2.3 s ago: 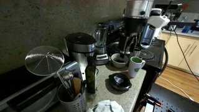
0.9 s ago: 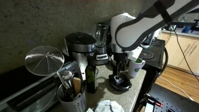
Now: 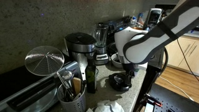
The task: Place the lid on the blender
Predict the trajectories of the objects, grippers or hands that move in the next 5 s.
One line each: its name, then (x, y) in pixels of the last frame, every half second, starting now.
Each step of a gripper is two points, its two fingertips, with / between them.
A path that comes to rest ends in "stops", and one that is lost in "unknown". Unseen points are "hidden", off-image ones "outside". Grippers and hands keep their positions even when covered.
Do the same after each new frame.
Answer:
black blender lid: (120, 82) (120, 82) (120, 82) (119, 81) (118, 80) (119, 80) (119, 79) (118, 78) (117, 76) (117, 67) (114, 53)
gripper: (133, 76)/(131, 86) (131, 76)/(128, 85) (130, 80)/(129, 85) (130, 81)/(129, 83) (130, 79)/(128, 84) (129, 74)/(125, 82) (127, 76)/(124, 81) (126, 77)/(125, 80) (123, 73)/(121, 76) (120, 61)/(118, 64) (117, 46)/(114, 49)

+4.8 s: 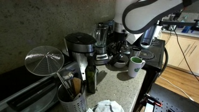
black blender lid: (116, 58) (111, 45) (109, 32) (108, 21) (107, 17) (107, 18) (105, 20) (103, 22) (101, 24) (100, 25) (100, 26)
gripper: (118, 52)/(115, 55) (114, 39)/(111, 41) (113, 25)/(109, 27) (113, 13)/(108, 15) (116, 11)/(112, 13) (118, 14)/(113, 16) (111, 16)/(106, 17) (106, 21)/(102, 22) (104, 22)/(101, 23) (103, 25)/(99, 25) (103, 25)/(99, 26)

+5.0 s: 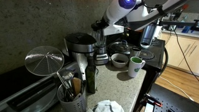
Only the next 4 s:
gripper: (103, 25)/(99, 26) (105, 25)/(97, 26) (106, 25)/(96, 26) (106, 25)/(96, 26) (105, 21)/(94, 23) (107, 22)/(97, 26) (110, 27)/(100, 32) (121, 26)/(111, 33) (127, 30)/(118, 38)

